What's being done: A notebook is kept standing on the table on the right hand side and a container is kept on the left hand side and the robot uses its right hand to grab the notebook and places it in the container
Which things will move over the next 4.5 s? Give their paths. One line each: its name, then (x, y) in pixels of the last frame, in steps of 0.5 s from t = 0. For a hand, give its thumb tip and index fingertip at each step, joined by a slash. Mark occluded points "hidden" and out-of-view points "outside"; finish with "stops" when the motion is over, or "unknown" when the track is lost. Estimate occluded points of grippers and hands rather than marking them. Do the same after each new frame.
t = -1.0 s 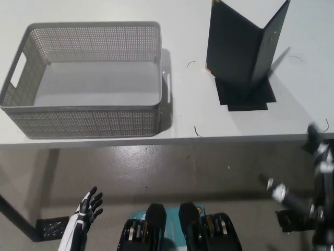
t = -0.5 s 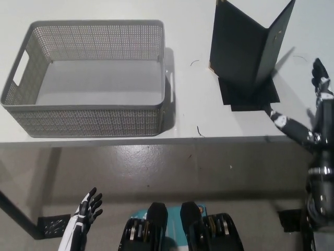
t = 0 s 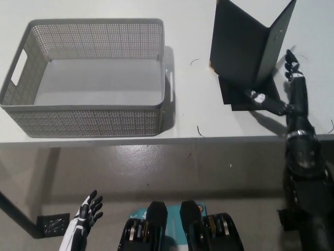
black notebook with gold corners: (250, 43) (240, 42) (237, 38) (240, 23) (240, 7) (158, 0) (128, 29) (128, 50) (125, 55) (122, 56)
left robot hand: (86, 205)/(95, 191) (86, 212)/(96, 198) (86, 213)/(97, 199) (84, 217)/(96, 202) (84, 219)/(96, 204) (86, 221)/(97, 206) (93, 222)/(105, 206) (99, 224)/(110, 208) stops
right robot hand: (246, 92)/(289, 50) (229, 62)/(270, 31) (239, 18)/(271, 13) (259, 6)/(285, 4) outside outside (133, 0)/(157, 0) outside (198, 4)/(261, 0) (243, 128)/(296, 98)

